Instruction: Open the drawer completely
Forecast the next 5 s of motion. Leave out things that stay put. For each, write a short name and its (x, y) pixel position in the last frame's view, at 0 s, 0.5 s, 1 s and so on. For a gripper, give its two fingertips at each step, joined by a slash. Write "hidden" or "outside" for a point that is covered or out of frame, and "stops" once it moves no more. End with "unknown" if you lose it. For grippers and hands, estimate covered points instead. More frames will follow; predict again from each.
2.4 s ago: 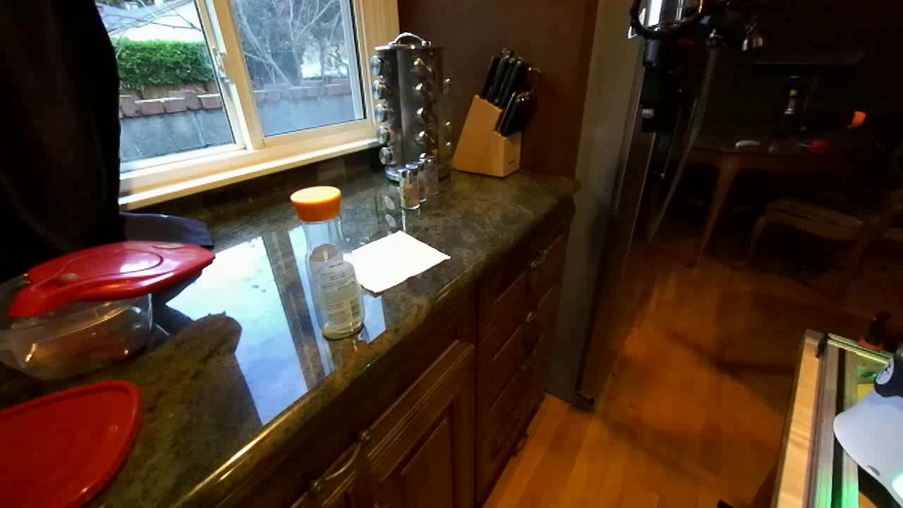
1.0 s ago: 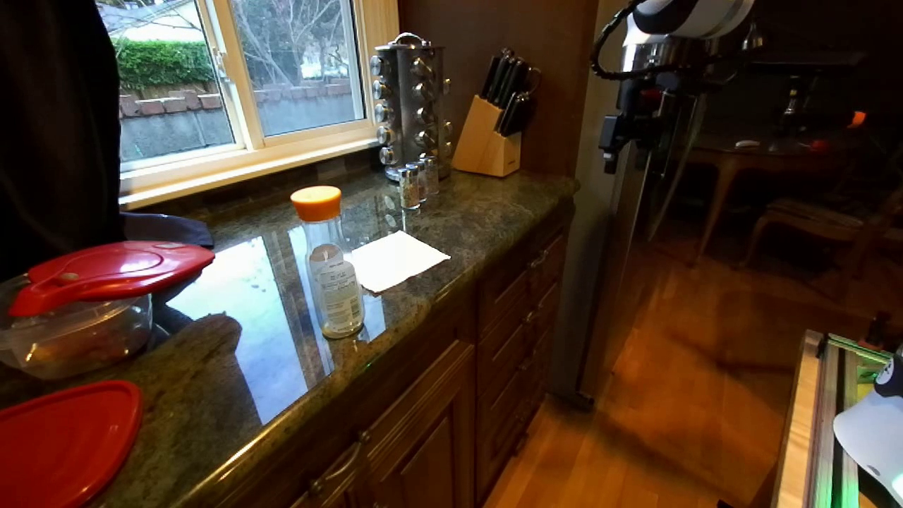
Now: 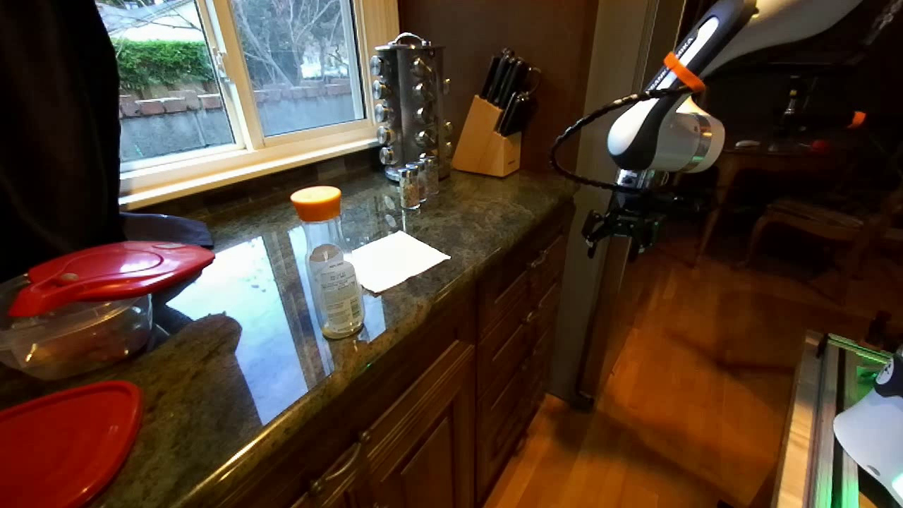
gripper: (630, 260)/(592, 257) (628, 257)/(590, 254) (617, 279)/(579, 275) (599, 304)/(564, 298) (584, 314)/(554, 304) (574, 320)/(547, 309) (571, 324)/(546, 313) (562, 325)/(538, 313) (557, 328)/(534, 316) (558, 329)/(535, 316) (569, 329)/(545, 317)

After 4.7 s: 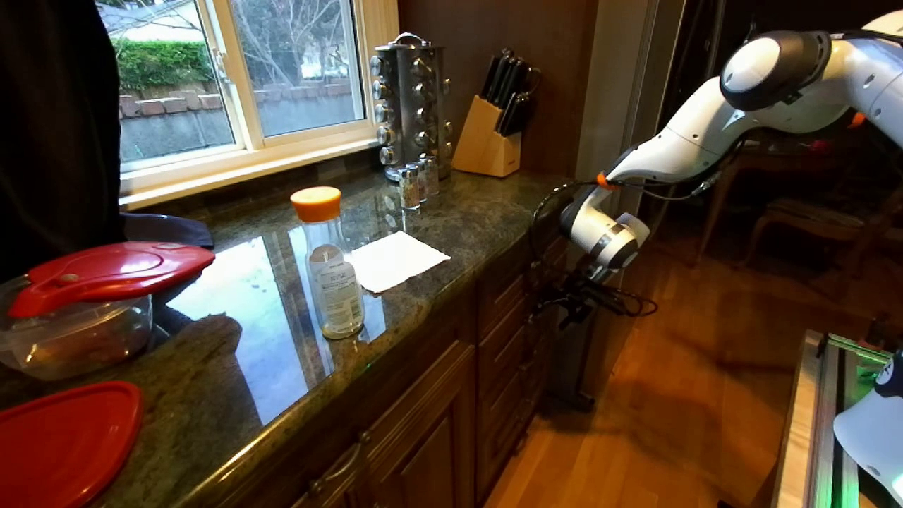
wooden drawer: (518, 325) (523, 330) (538, 337) (547, 341) (550, 343) (550, 343) (550, 343) (550, 343) (551, 343) (559, 348) (567, 351)
gripper: (561, 328)/(537, 316) (582, 331)/(556, 320) (617, 339)/(590, 330) (647, 344)/(619, 339) (667, 345)/(639, 344) (648, 300)/(625, 303) (605, 272)/(589, 277) (594, 284)/(584, 295) (600, 301)/(591, 313) (614, 308)/(605, 321) (627, 314)/(617, 328)

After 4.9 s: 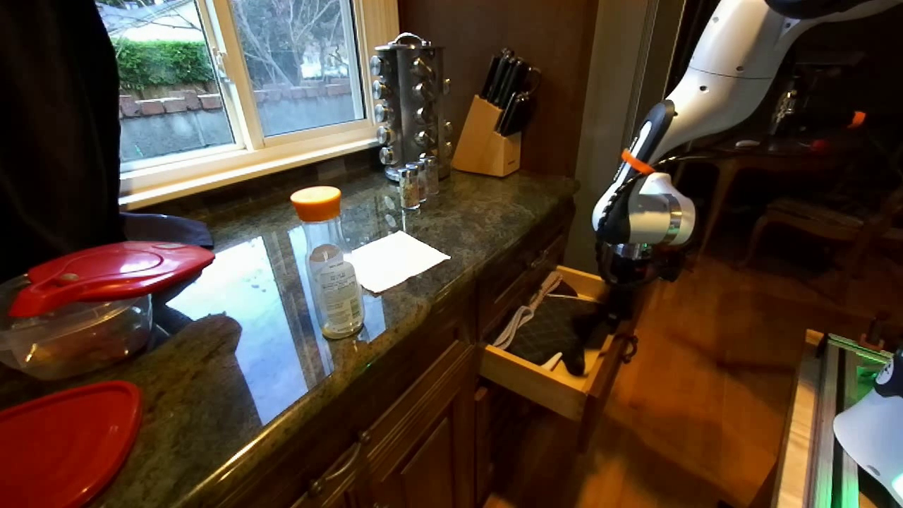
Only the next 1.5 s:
wooden drawer: (564, 350) (575, 354) (588, 358) (592, 360)
gripper: (623, 312)/(613, 326) (640, 318)/(629, 331) (663, 319)/(651, 333) (642, 301)/(630, 315)

